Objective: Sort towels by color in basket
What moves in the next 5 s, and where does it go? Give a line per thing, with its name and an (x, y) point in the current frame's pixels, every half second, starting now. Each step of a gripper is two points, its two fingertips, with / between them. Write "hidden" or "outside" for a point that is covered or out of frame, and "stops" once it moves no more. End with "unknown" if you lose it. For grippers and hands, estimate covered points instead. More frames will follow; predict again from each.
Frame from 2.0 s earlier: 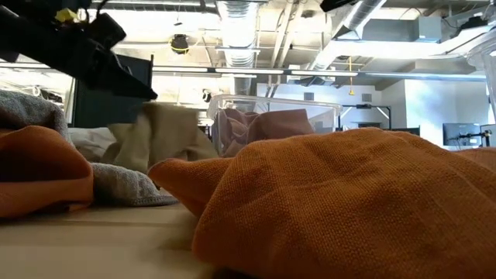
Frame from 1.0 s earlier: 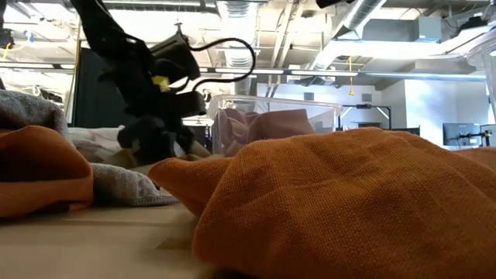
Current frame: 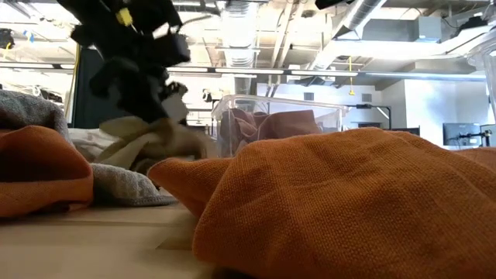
khaki towel: (157, 149) (158, 158) (161, 160) (155, 153) (180, 115) (212, 69) (241, 37) (255, 59) (256, 89) (255, 105) (253, 113)
robot's left gripper: (189, 128)/(175, 128) (157, 155)/(118, 157) (145, 178)/(125, 182) (136, 157)/(134, 157) (158, 83)/(158, 83) outside outside (250, 0)/(250, 0) (259, 64)/(259, 65) (251, 86)/(251, 86) (257, 101)/(256, 101)
robot's right gripper: outside/(316, 4) outside/(317, 3) outside/(317, 3) outside/(317, 3) (306, 56)/(299, 59) (294, 62)/(288, 64) (305, 60)/(299, 63) (328, 60)/(321, 64) (369, 51)/(358, 57) (369, 49)/(359, 54) (350, 48)/(344, 51)

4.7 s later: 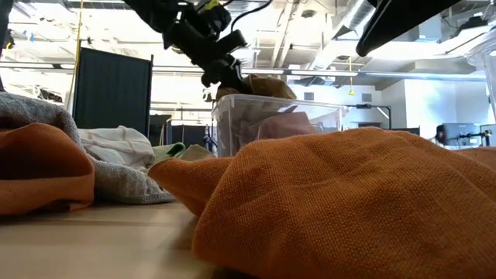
khaki towel: (254, 111) (252, 115) (250, 119) (250, 120) (250, 127) (250, 135) stops
small khaki towel: (195, 163) (195, 163) (195, 163) (195, 163) (195, 163) (195, 163) (194, 164) (192, 166) (194, 159) (206, 119) (217, 79)
dusty pink towel: (275, 147) (274, 147) (273, 147) (273, 147) (275, 152) (277, 157) stops
robot's left gripper: (253, 92)/(253, 92) (259, 109)/(257, 110) (250, 74)/(245, 76) (207, 40)/(198, 34) (168, 82)/(150, 72) (182, 100)/(166, 92) (196, 139)/(175, 137) (195, 189)/(170, 193) (179, 199)/(177, 199) (188, 128)/(187, 128) (214, 50)/(213, 50)
robot's right gripper: (364, 48)/(356, 53) (329, 51)/(329, 51) (296, 39)/(301, 37) (259, 65)/(261, 66) (255, 128)/(258, 130) (267, 156)/(270, 158) (264, 88)/(266, 93) (271, 52)/(273, 58) (272, 48)/(272, 55) (279, 50)/(279, 57) (284, 45)/(284, 52)

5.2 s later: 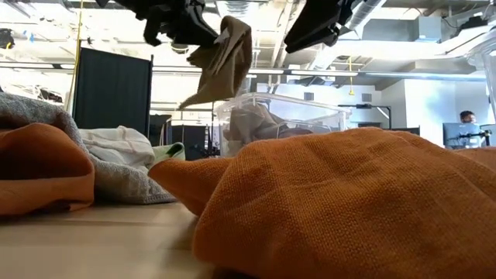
khaki towel: (252, 133) (250, 134) (248, 136) (246, 137) stops
small khaki towel: (222, 64) (241, 86) (260, 107) (266, 115) (261, 114) (267, 121) stops
clear plastic bin: (282, 139) (282, 139) (281, 139) (278, 140) (273, 141) stops
orange woven towel: (341, 205) (341, 205) (341, 205) (341, 205) (341, 205) (341, 205) (341, 205) (347, 206) (355, 175) (363, 136) (370, 97)
robot's left gripper: (223, 39)/(222, 39) (244, 27)/(244, 27) (269, 84)/(269, 84) (257, 127)/(257, 127) (254, 97)/(253, 95) (234, 35)/(227, 27) (187, 32)/(168, 15) (142, 52)/(108, 27) (90, 35)/outside (77, 14)/outside outside
robot's right gripper: (285, 43)/(286, 50) (275, 110)/(278, 113) (284, 110)/(285, 114) (297, 68)/(299, 74) (317, 33)/(317, 41) (363, 9)/(341, 34) (431, 38)/(352, 83) outside/(375, 175) (467, 237)/(386, 211) (354, 143)/(351, 142) outside

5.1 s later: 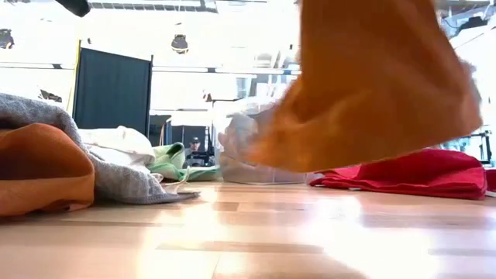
orange woven towel: (41, 170) (41, 170) (41, 170) (41, 170) (41, 170) (41, 170) (41, 170) (41, 170) (44, 170) (56, 171) (80, 172)
gray waffle towel: (70, 156) (70, 156) (70, 156) (70, 156) (70, 156) (70, 156) (70, 156) (70, 156) (74, 157) (93, 157) (129, 159)
robot's left gripper: outside outside outside outside outside outside (70, 30)/outside outside (31, 116)/outside (123, 120)/(122, 120) (208, 106)/(208, 106)
robot's right gripper: outside outside outside outside outside outside outside outside (265, 11)/(248, 30) (156, 59)/(166, 71) (245, 95)/(242, 95)

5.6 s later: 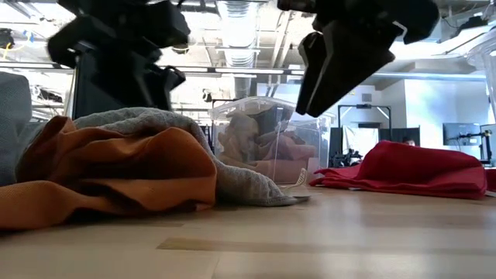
orange woven towel: (109, 174) (109, 174) (109, 174) (109, 174) (109, 174) (110, 174) (115, 174) (121, 174) (127, 174) stops
gray waffle towel: (172, 160) (172, 160) (172, 160) (172, 161) (172, 162) (176, 162) (185, 159) (217, 135) (263, 112) (307, 146) (322, 152)
blue-gray towel: (14, 132) (14, 132) (14, 132) (14, 132) (14, 132) (15, 132) (18, 132) (22, 133) stops
robot's left gripper: (174, 120)/(159, 118) (114, 76)/(97, 69) (54, 103)/(21, 94) (17, 126)/outside (5, 129)/outside (5, 127)/outside (5, 127)/outside (4, 128)/outside stops
robot's right gripper: (307, 115)/(295, 112) (300, 105)/(290, 104) (224, 26)/(220, 40) (163, 63)/(169, 69) (148, 124)/(154, 126) (135, 150)/(140, 149) (153, 143)/(153, 143) (209, 38)/(209, 38) (241, 11)/(241, 11) (289, 97)/(288, 97) (310, 97)/(309, 98)

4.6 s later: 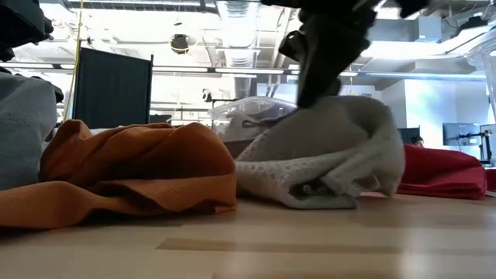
gray waffle towel: (316, 153) (324, 152) (327, 152) (329, 151) (331, 152) (330, 155) (329, 166) (325, 163) (299, 122) (274, 63) (288, 62)
robot's left gripper: (3, 130)/outside (3, 130)/outside (3, 130)/outside (3, 130)/outside (3, 130)/outside (3, 130)/outside (2, 129)/outside (5, 129)/outside (27, 126)/outside (65, 120)/(26, 119) (69, 125)/(32, 126)
robot's right gripper: (299, 105)/(298, 105) (310, 97)/(309, 98) (310, 97)/(309, 98) (316, 97)/(314, 97) (320, 97)/(312, 100) (305, 116)/(285, 123) (303, 216)/(285, 199) (291, 204)/(287, 200) (279, 127)/(278, 126) (272, 24)/(272, 25) (293, 54)/(293, 54)

